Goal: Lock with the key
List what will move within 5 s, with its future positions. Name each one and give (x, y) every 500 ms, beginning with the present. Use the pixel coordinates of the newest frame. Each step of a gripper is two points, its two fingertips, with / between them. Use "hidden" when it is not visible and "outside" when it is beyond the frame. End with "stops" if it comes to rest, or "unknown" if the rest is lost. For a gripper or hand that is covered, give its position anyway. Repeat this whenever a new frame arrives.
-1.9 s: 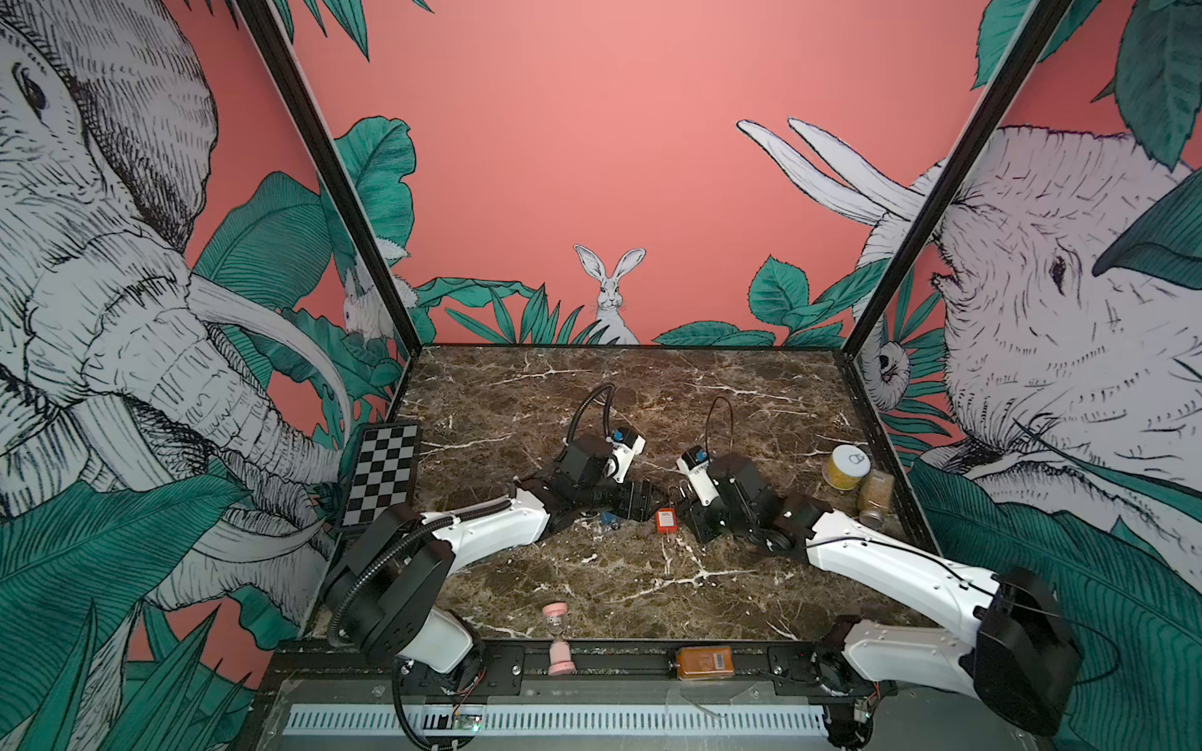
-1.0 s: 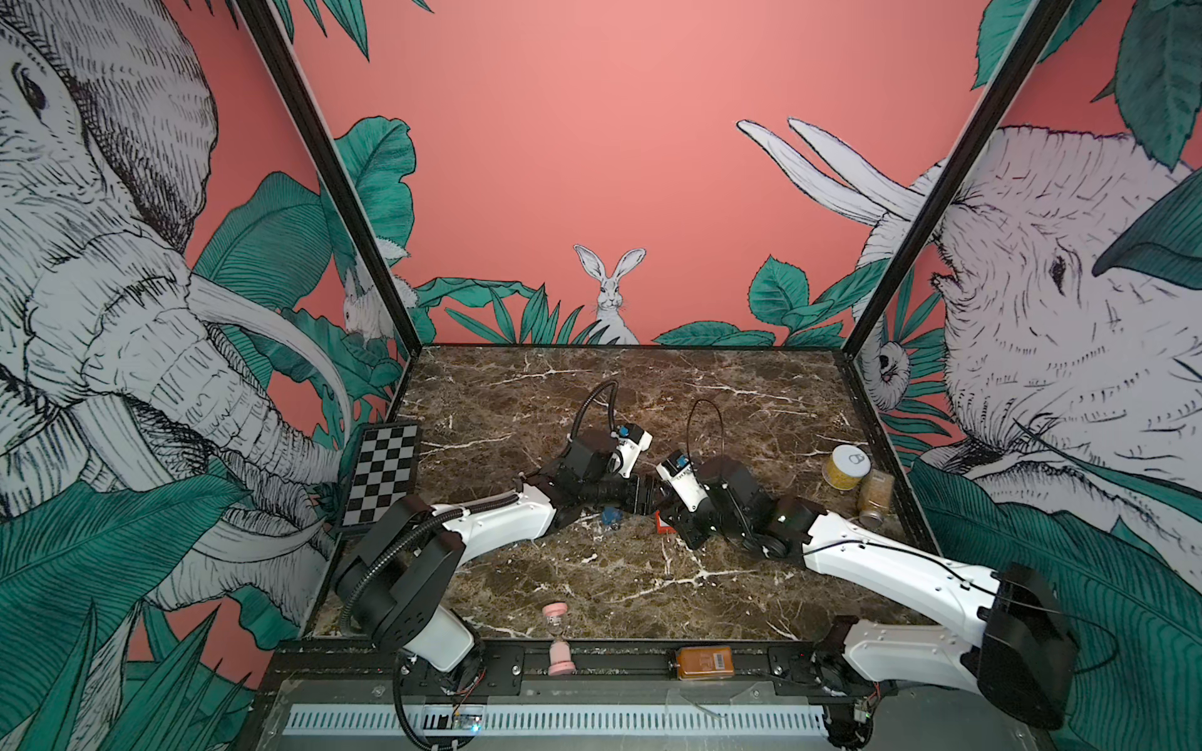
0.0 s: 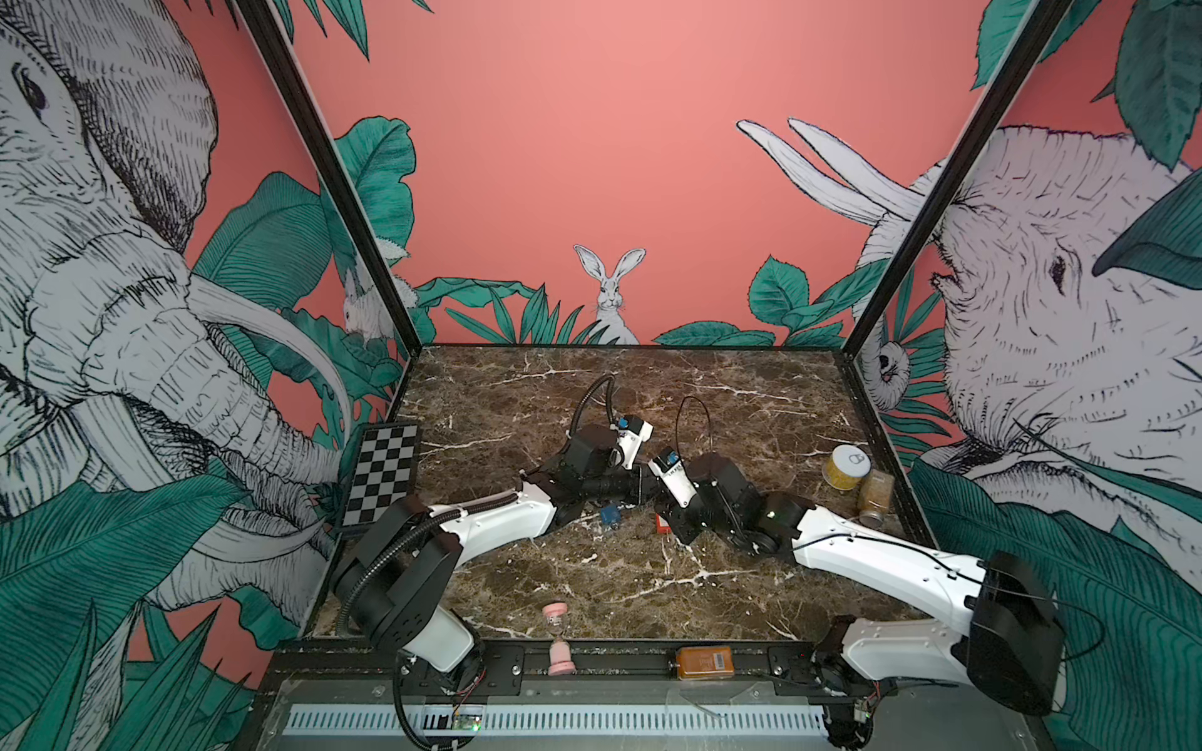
small black padlock: hidden (661, 456) (651, 435) (645, 418) (646, 415) (646, 414) (646, 413) (648, 413) (652, 417) (656, 424) (661, 427)
left gripper: (665, 486)/(661, 496) (663, 461)/(660, 469) (652, 430)/(653, 437) (645, 412)/(649, 420) (646, 409)/(650, 417) (646, 408)/(650, 416) (646, 407)/(650, 415) (648, 408)/(652, 415) (652, 412)/(656, 419) (657, 419)/(658, 426) (664, 424)/(664, 429)
right gripper: (654, 503)/(667, 526) (662, 478)/(670, 493) (669, 453)/(674, 465) (672, 439)/(675, 447) (663, 433)/(665, 440) (654, 428)/(656, 436) (646, 424)/(648, 432) (646, 426)/(648, 433) (653, 423)/(654, 431) (667, 433)/(667, 441) (668, 435)/(668, 443)

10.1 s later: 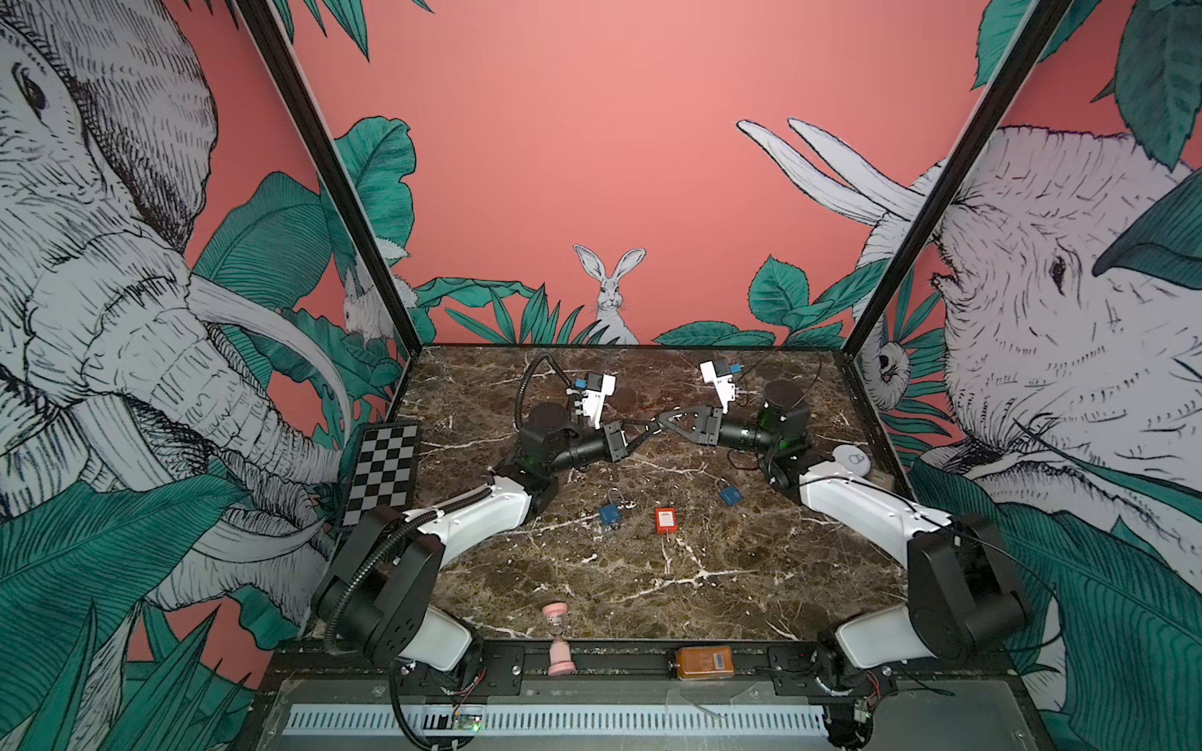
small black padlock: (652, 426) (656, 436) (666, 443) (668, 448) (669, 449) (669, 442) (672, 439) stops
small silver key: (665, 421) (670, 430) (681, 439) (683, 445) (684, 448) (684, 442) (687, 439) stops
left gripper: (654, 424)/(655, 430) (657, 434)/(659, 439) (668, 441)/(668, 448) (670, 445)/(670, 452) (670, 445)/(670, 453) (671, 439)/(671, 446) (674, 436)/(674, 443) (676, 436)/(676, 443) stops
right gripper: (657, 415)/(657, 422) (665, 423)/(665, 430) (679, 426)/(679, 434) (680, 434)/(680, 441) (680, 440)/(680, 448) (680, 437)/(680, 444) stops

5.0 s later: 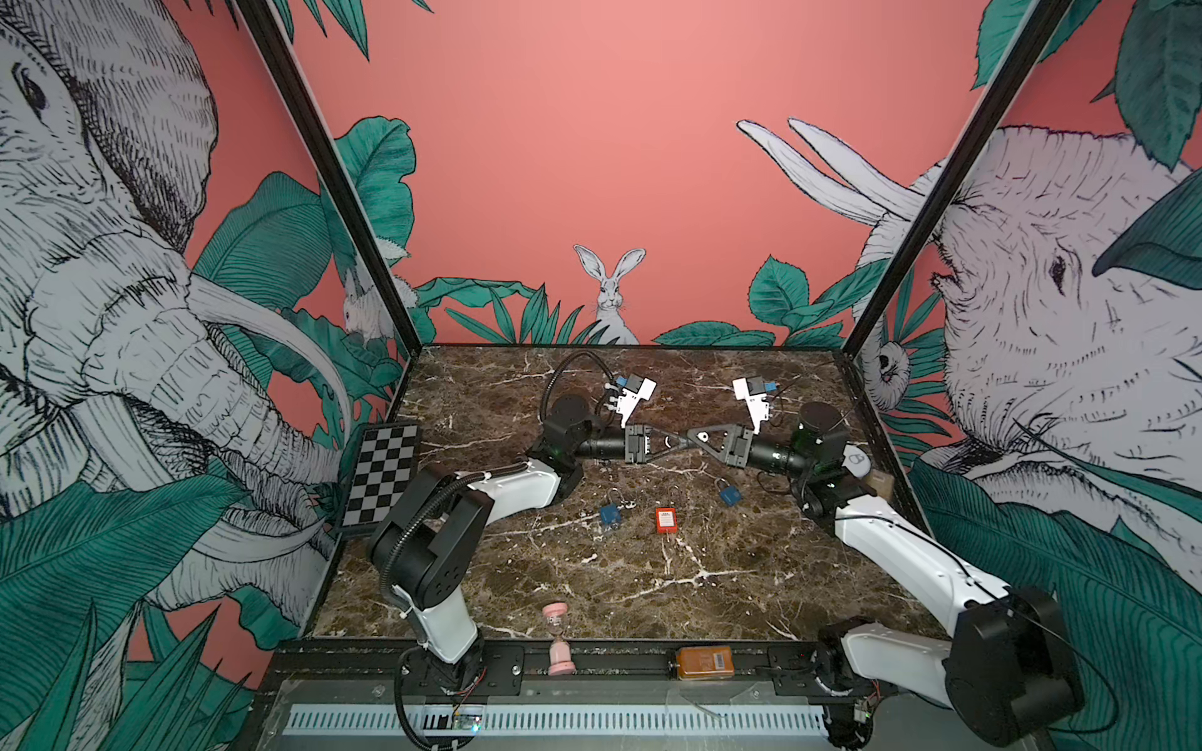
small black padlock: (680, 441) (684, 443) (684, 443) (684, 439) (683, 439) (687, 443) (704, 471) (711, 517) (716, 535) stops
small silver key: (697, 437) (699, 441) (699, 441) (697, 437) (697, 437) (709, 434) (727, 436) hidden hidden hidden hidden
left gripper: (684, 439)/(684, 447) (687, 441)/(687, 449) (687, 441)/(687, 448) (687, 437)/(687, 445) (687, 437)/(687, 445) (692, 440)/(690, 448) (710, 469)/(705, 476) (717, 518)/(709, 524) (723, 537)/(714, 542) (725, 534)/(714, 540) (727, 524)/(710, 530)
right gripper: (686, 430)/(686, 437) (708, 428)/(708, 436) (704, 432)/(704, 439) (697, 434)/(697, 439) (696, 434)/(696, 439) (714, 432)/(714, 438) (731, 457)/(731, 463) (734, 507)/(734, 515) (740, 516)/(740, 523) stops

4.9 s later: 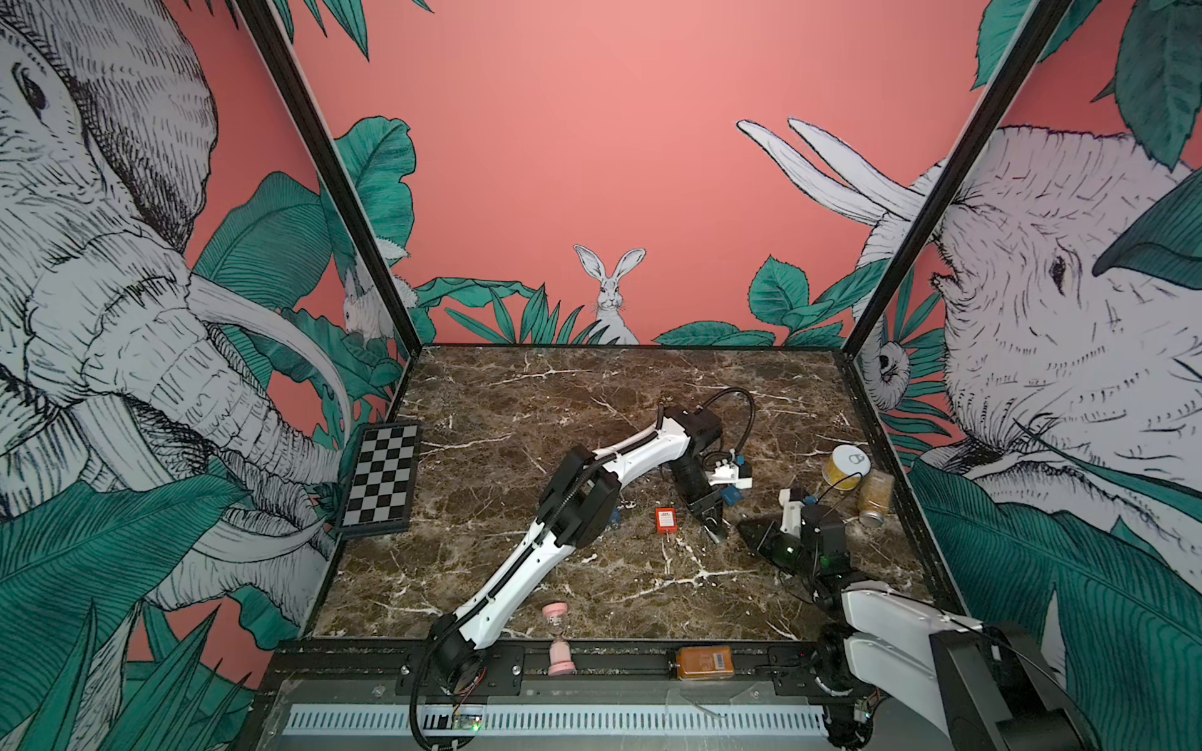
left gripper: (727, 529)/(710, 535) (725, 505)/(710, 510) (710, 456)/(689, 473) (658, 454)/(642, 482) (637, 479)/(620, 509) (642, 482)/(624, 512) (644, 481)/(625, 511) (643, 477)/(625, 507) (636, 479)/(622, 507) stops
right gripper: (736, 524)/(736, 531) (738, 509)/(740, 523) (715, 479)/(720, 496) (696, 460)/(704, 479) (691, 458)/(699, 479) (668, 476)/(674, 501) (660, 492)/(666, 521) (659, 500)/(666, 530) (650, 506)/(657, 535) stops

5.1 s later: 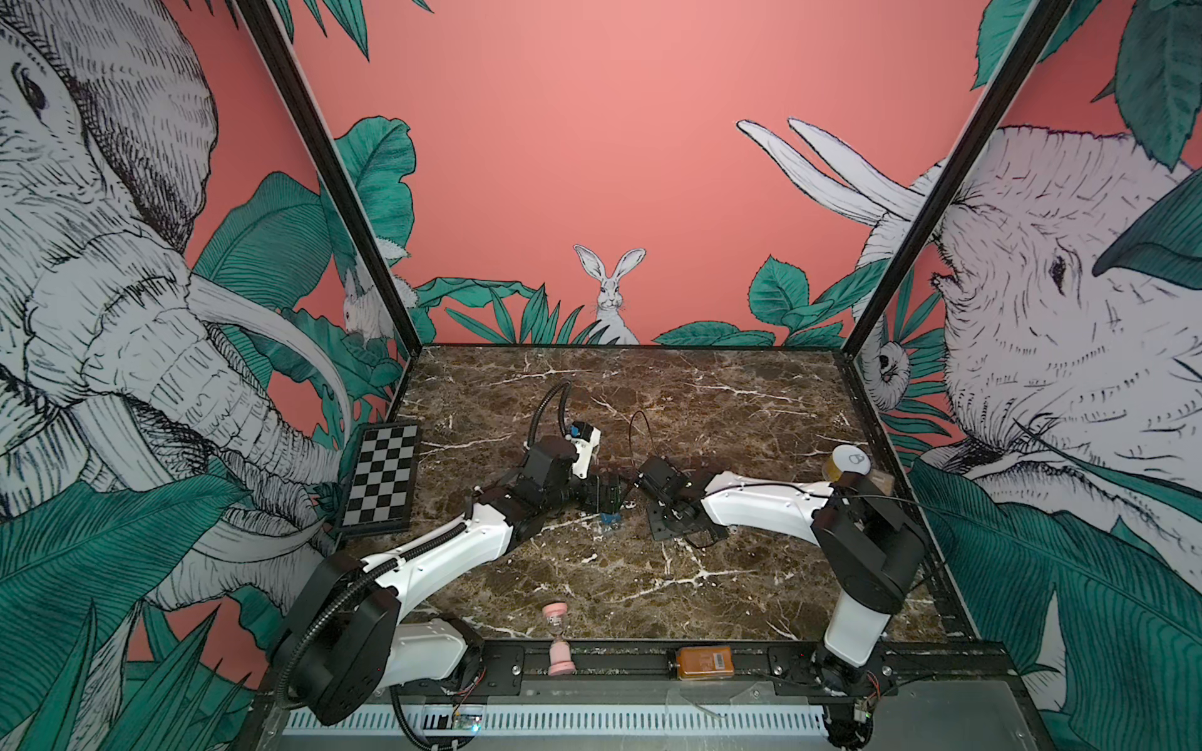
red padlock: hidden (661, 511) (661, 507) (669, 512) (674, 507) (678, 501) (680, 494) (680, 497) (675, 498) (677, 495) (682, 486)
left gripper: (629, 484)/(618, 511) (635, 483)/(622, 511) (655, 464)/(640, 488) (661, 469)/(648, 491) (667, 473)/(654, 491) (670, 475)/(657, 488) (674, 479)/(663, 486) (669, 474)/(656, 485) (669, 474)/(657, 485) (670, 474)/(662, 485) (674, 471)/(667, 483)
right gripper: (648, 511)/(657, 539) (655, 507)/(665, 526) (661, 503)/(661, 520) (671, 507)/(669, 525) (678, 503)/(674, 522) (682, 498)/(678, 516) (683, 490)/(680, 508) (684, 494)/(680, 510) (679, 495)/(675, 512) (680, 492)/(677, 510) (686, 483)/(682, 499)

